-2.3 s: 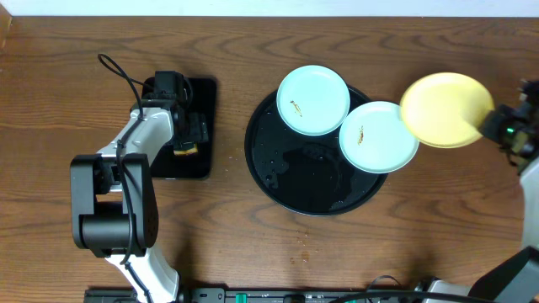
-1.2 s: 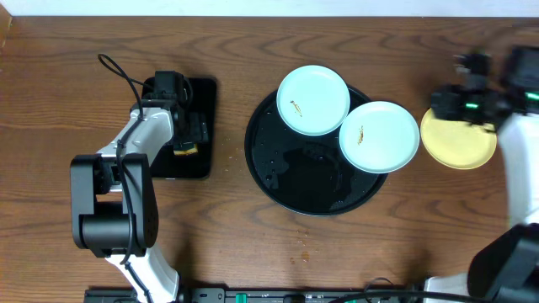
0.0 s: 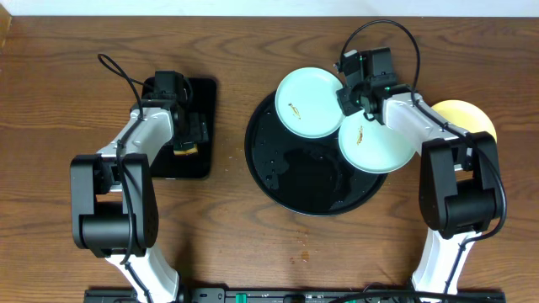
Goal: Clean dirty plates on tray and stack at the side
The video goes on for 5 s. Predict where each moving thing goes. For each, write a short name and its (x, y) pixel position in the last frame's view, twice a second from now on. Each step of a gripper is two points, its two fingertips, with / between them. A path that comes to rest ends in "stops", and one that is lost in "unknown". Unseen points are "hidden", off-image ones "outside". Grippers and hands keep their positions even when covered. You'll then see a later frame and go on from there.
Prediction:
light blue plate: (312, 103) (307, 112) (305, 116) (305, 116) (303, 118) (290, 134) (290, 138) (290, 142) (294, 140) stops
robot's right gripper: (346, 93)/(346, 93) (335, 104)/(335, 104) (309, 115)/(332, 109) (323, 100)/(338, 94) (330, 109)/(335, 108) (323, 132)/(324, 132) (311, 145)/(325, 140) (314, 135)/(320, 132) (328, 123)/(328, 123) stops

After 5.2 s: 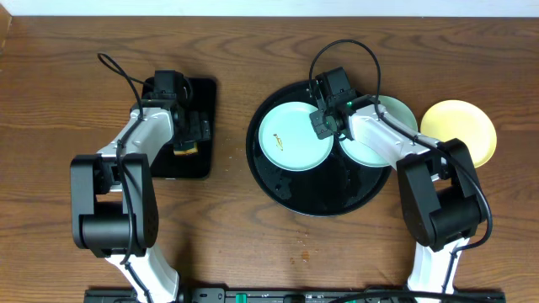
yellow sponge: (185, 142) (186, 142) (186, 142) (185, 143) (186, 144) (186, 145) (183, 137) (173, 110) (165, 97) (168, 101) (175, 111)
robot's left gripper: (167, 136)/(202, 131) (168, 139)/(200, 135) (172, 141)/(196, 138) (170, 140)/(198, 136) (174, 129)/(194, 127) (171, 146)/(197, 143) (178, 142)/(193, 140) (177, 123)/(179, 123) (159, 100)/(161, 100) (160, 100)/(163, 99) (163, 104)/(166, 103)
robot's right gripper: (326, 120)/(326, 120) (325, 121)/(327, 120) (325, 121)/(327, 120) (324, 122)/(327, 121) (323, 123)/(327, 121) (322, 123)/(328, 121) (322, 123)/(328, 121) (318, 125)/(331, 120) (312, 127)/(336, 118) (311, 127)/(337, 117) (323, 121)/(323, 121)

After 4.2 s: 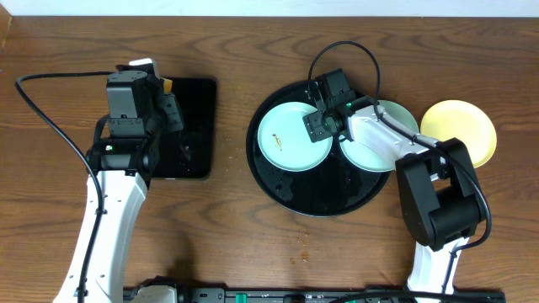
yellow sponge: (163, 96) (171, 105) (178, 114) (191, 109) (207, 95) (258, 112) (268, 127) (269, 131) (270, 134) (277, 137) (284, 136)
robot's left gripper: (159, 100)/(162, 100) (160, 100)/(163, 100) (170, 108)/(172, 108) (177, 98)/(179, 98) (200, 92)/(202, 91) (270, 113)/(272, 113) (268, 124)/(269, 124) (269, 129)/(271, 129) (271, 132)/(272, 133) (283, 142)/(284, 142) (282, 130)/(284, 130)
robot's right gripper: (311, 127)/(337, 117) (321, 123)/(325, 121) (324, 121)/(324, 121) (325, 121)/(325, 121) stops

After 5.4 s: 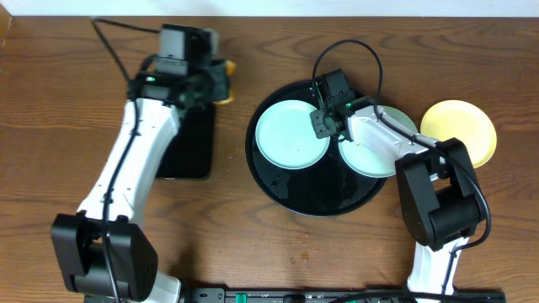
light blue plate: (292, 135) (293, 135) (302, 114) (318, 92) (316, 103) (306, 123) (295, 132) (291, 137) stops
yellow sponge: (221, 83) (184, 125) (184, 137) (179, 135) (179, 135) (179, 135) (179, 135) (179, 136) (179, 136) (179, 135) (179, 132)
robot's left gripper: (216, 84)/(218, 84) (183, 122)/(185, 122) (181, 133)/(183, 133) (175, 131)/(178, 130) (175, 132)/(178, 131) (174, 129)/(179, 128) (174, 129)/(179, 128) (163, 133)/(190, 128) (176, 141)/(180, 140) (160, 134)/(190, 129) (164, 124)/(188, 119)
robot's right gripper: (323, 122)/(334, 119) (325, 121)/(325, 121) (337, 91)/(337, 91) (348, 72)/(348, 72) (346, 93)/(346, 93) (340, 103)/(340, 103) (325, 117)/(325, 117) (321, 122)/(325, 121) stops

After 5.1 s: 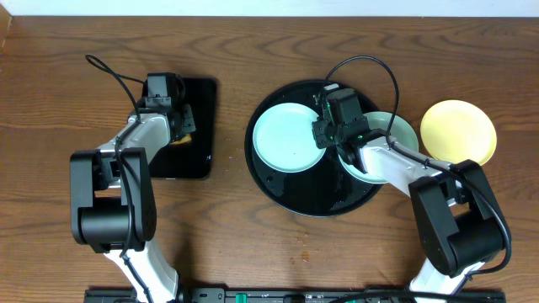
light blue plate: (290, 138) (290, 138) (292, 136) (295, 131) stops
light blue plate: (378, 147) (378, 147) (377, 151) (374, 157) (372, 162) stops
yellow sponge: (179, 131) (180, 130) (182, 128) (184, 125) (191, 121) (218, 118) (244, 115) (266, 114) (271, 116) (277, 117) (274, 119)
robot's left gripper: (171, 122)/(180, 120) (166, 121)/(186, 117) (172, 122)/(181, 120) (176, 123)/(178, 123) (188, 110)/(190, 110) (181, 106)/(183, 105) (250, 81)/(252, 82) (267, 106)/(269, 107) (271, 109)/(273, 109) (282, 103)/(283, 104) (278, 114)/(280, 115)
robot's right gripper: (320, 122)/(326, 121) (319, 123)/(327, 121) (317, 125)/(327, 122) (330, 122)/(330, 122) stops

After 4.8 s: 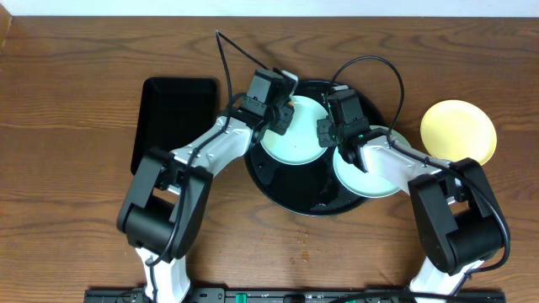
light blue plate: (295, 130) (294, 130) (292, 131) (292, 132) (291, 132) (291, 132) (291, 133) (290, 136) (288, 139) (286, 135) (286, 135)
light blue plate: (372, 162) (372, 162) (375, 157) (375, 155) stops
yellow sponge: (277, 117) (270, 123) (269, 127) (273, 134) (276, 140) (286, 147) (293, 152) (294, 159) (292, 164) (276, 151) (199, 123)
robot's left gripper: (281, 107)/(283, 108) (274, 114)/(275, 115) (272, 117)/(274, 117) (270, 122)/(272, 123) (277, 135)/(279, 136) (293, 144)/(294, 145) (300, 152)/(301, 152) (300, 161)/(301, 161) (300, 168)/(301, 169) (289, 137)/(290, 138) (198, 114)/(200, 114)
robot's right gripper: (330, 123)/(330, 123) (329, 122)/(329, 122) (326, 122)/(326, 122) (326, 122)/(326, 122) (325, 122)/(325, 122) (325, 122)/(325, 122) (325, 122)/(325, 122) (322, 123)/(322, 123) stops

